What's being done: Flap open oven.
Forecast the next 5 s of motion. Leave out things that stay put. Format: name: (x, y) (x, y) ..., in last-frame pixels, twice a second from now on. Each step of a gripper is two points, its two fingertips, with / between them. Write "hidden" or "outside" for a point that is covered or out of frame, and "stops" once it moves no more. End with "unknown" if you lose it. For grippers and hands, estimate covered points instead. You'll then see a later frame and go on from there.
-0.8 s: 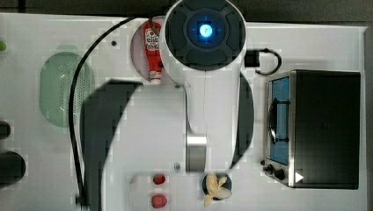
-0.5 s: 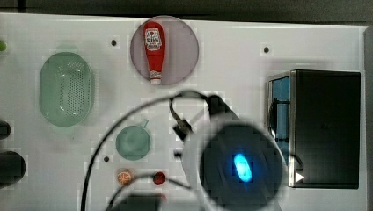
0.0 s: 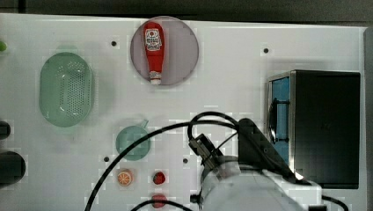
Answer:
blue oven door with black handle: (279, 121) (279, 121) (279, 121) (279, 121) (279, 121) (279, 121) (279, 121) (277, 121) (268, 121) (255, 120) (248, 119)
gripper: (226, 173)/(206, 147) (220, 157)/(213, 147) (243, 144)/(234, 136) (274, 130)/(263, 127) (298, 129)/(288, 127) (298, 128)/(288, 127) (291, 122)/(281, 121) (282, 119)/(273, 119) (260, 118)/(251, 119) (243, 120)/(235, 120) (230, 122)/(222, 123)

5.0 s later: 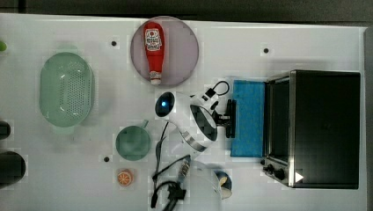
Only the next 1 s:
gripper: (229, 122)/(222, 123) (225, 120)/(218, 121) (208, 112)/(200, 109)

